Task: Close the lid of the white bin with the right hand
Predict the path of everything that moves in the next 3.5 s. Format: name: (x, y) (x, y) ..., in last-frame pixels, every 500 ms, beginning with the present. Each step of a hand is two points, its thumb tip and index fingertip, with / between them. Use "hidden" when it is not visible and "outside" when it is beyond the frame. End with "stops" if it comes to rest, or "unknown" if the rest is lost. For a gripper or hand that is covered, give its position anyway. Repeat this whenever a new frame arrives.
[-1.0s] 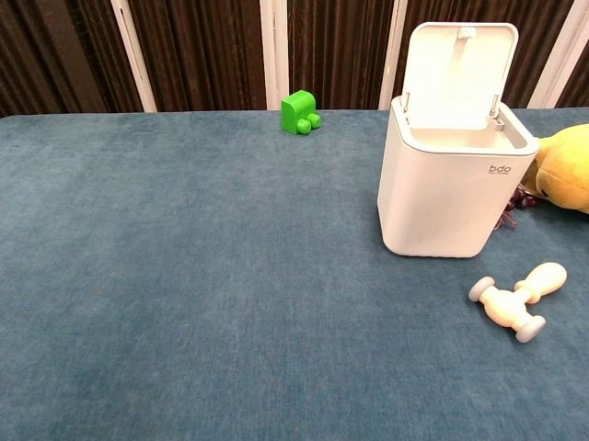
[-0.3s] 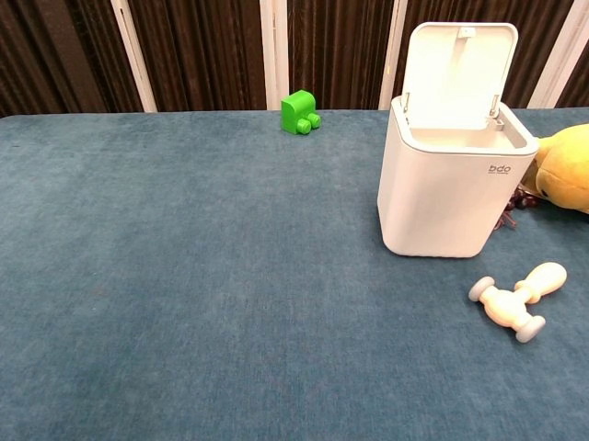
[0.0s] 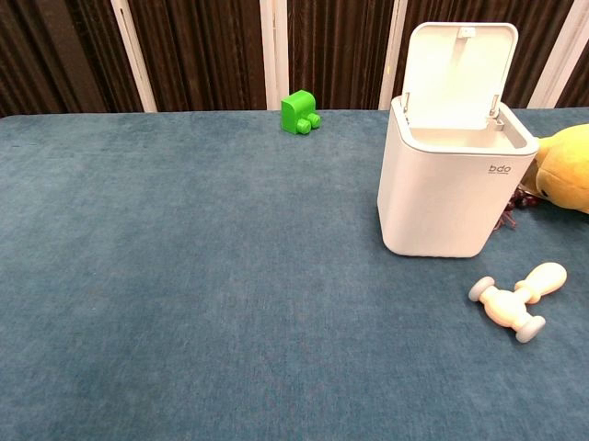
white bin lid: (457, 76) (457, 76) (457, 76) (460, 75) (461, 87) (459, 110) (457, 122) (456, 123)
right robot hand: outside outside (509, 48)/(497, 20) (499, 55)/(480, 32) (501, 78)/(474, 62) (515, 117)/(480, 109) (517, 147)/(480, 137) (517, 142)/(479, 124)

